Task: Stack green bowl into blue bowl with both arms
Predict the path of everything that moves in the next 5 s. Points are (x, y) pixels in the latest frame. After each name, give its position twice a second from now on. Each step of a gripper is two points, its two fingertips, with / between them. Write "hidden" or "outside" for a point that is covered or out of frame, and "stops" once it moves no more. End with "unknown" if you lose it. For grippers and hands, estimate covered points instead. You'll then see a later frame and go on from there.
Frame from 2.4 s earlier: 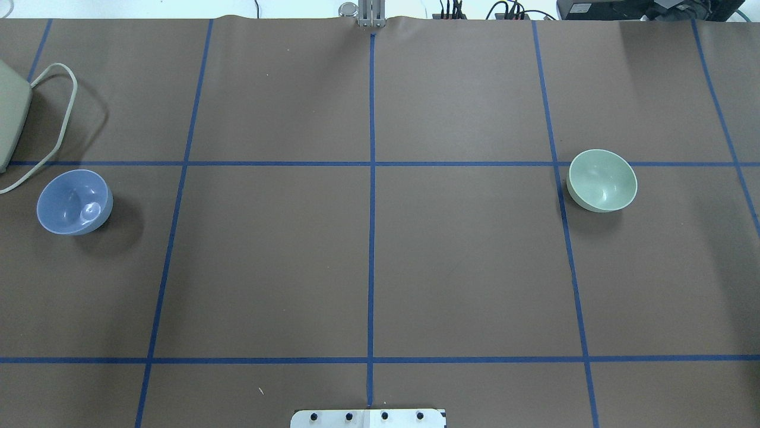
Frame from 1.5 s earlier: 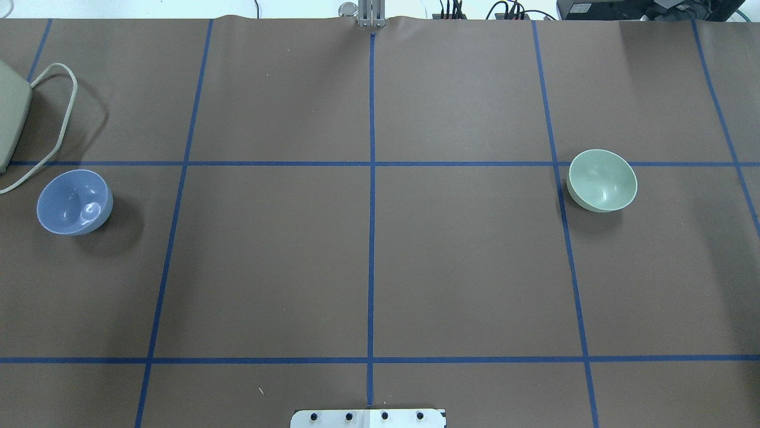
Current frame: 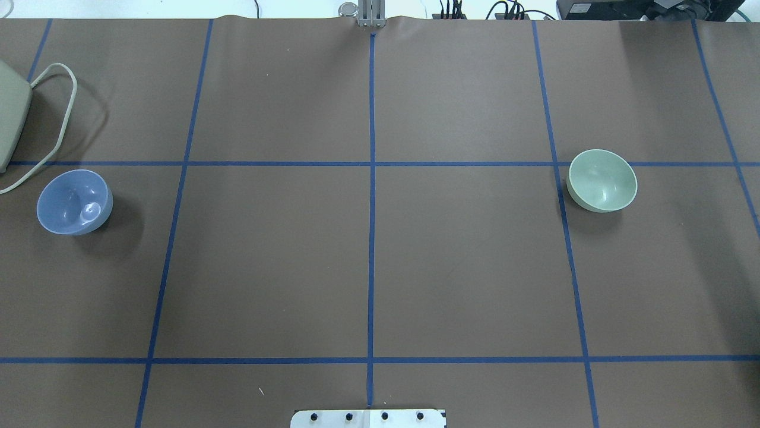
blue bowl: (75, 202) (75, 202) (75, 202) (78, 202) (121, 177) (258, 173) (348, 206) (377, 228) (377, 235) stops
robot's left gripper: outside (4, 166)/(44, 172) (32, 184)/(69, 192) (58, 191)/(65, 193) (95, 174)/(97, 174) (235, 169)/(237, 169) (327, 205)/(329, 205) (345, 222)/(346, 222) (346, 227)/(349, 227) (335, 215)/(359, 218) (230, 134)/(278, 144)

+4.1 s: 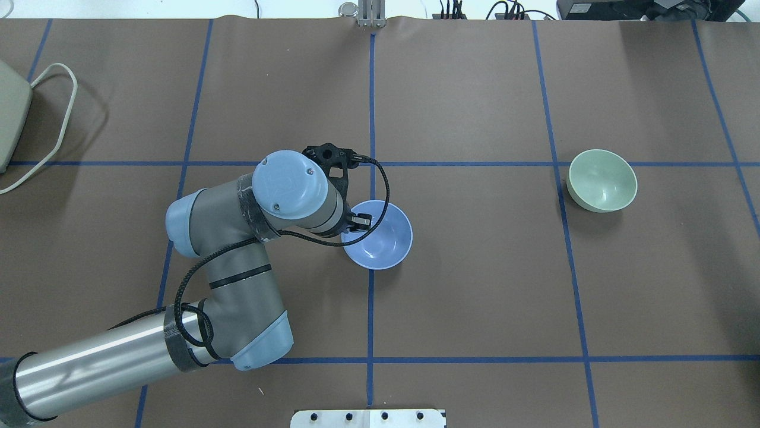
green bowl: (602, 181) (602, 181) (602, 181) (602, 181) (602, 181) (602, 181) (602, 181) (601, 183) (597, 181) (555, 155) (480, 142)
robot's left gripper: (346, 227)/(349, 227) (332, 210)/(360, 213) (208, 124)/(257, 135) outside/(35, 100) outside outside outside outside outside outside outside
robot's right gripper: outside outside outside (717, 123)/outside (680, 132)/(726, 124) (645, 153)/(690, 147) (623, 170)/(658, 164) (619, 177)/(644, 172) (627, 176)/(629, 176) (583, 138)/(585, 138) (513, 141)/(515, 141)

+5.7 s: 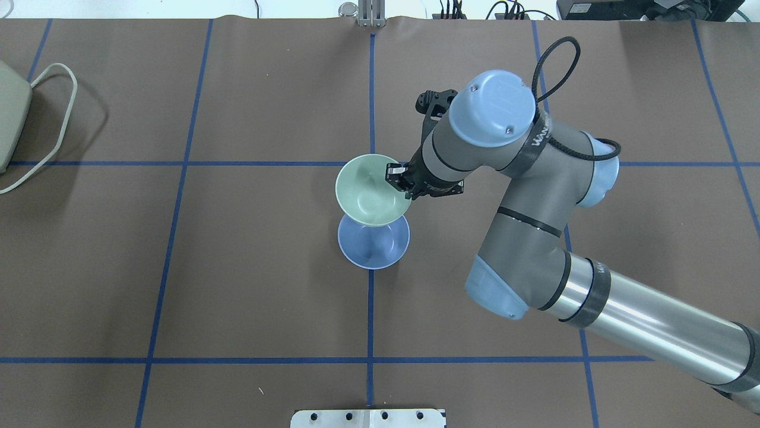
green bowl: (373, 190) (370, 216) (372, 232) stops
robot's right gripper: (411, 193)/(413, 193) (406, 223)/(408, 223) (406, 233)/(408, 233) (407, 238)/(409, 238) (405, 233)/(410, 234) (426, 168)/(469, 171) (556, 99)/(603, 95) (732, 117)/outside outside outside outside

